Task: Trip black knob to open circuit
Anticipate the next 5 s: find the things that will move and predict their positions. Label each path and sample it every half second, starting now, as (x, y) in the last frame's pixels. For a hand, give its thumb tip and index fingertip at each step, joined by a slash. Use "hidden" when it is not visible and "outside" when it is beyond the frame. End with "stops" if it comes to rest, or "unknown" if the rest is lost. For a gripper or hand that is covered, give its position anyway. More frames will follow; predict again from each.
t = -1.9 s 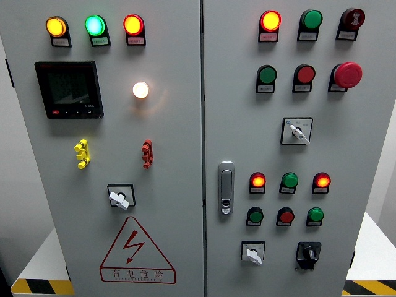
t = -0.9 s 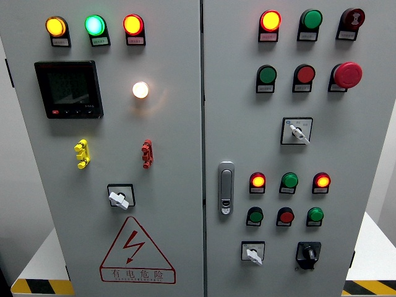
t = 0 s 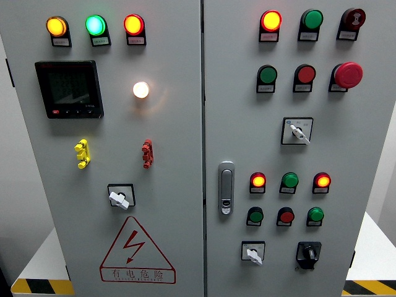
robot hand: outside outside outside outside outside outside (339, 296)/(343, 288) (331, 296)/(336, 274) (323, 294)/(328, 266) (317, 292)/(322, 264) (312, 292)/(316, 263)

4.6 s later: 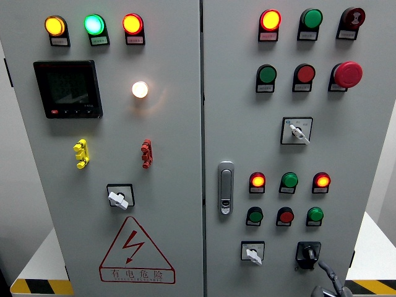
robot hand: (316, 292)/(321, 263) (311, 292)/(315, 263) (308, 293)/(314, 264) (306, 293)/(313, 264) (305, 294)/(311, 265) (302, 294)/(309, 265) (299, 293)/(307, 265) (299, 293)/(307, 265) (307, 292)/(313, 263) (318, 295)/(323, 270) (324, 296)/(331, 278)

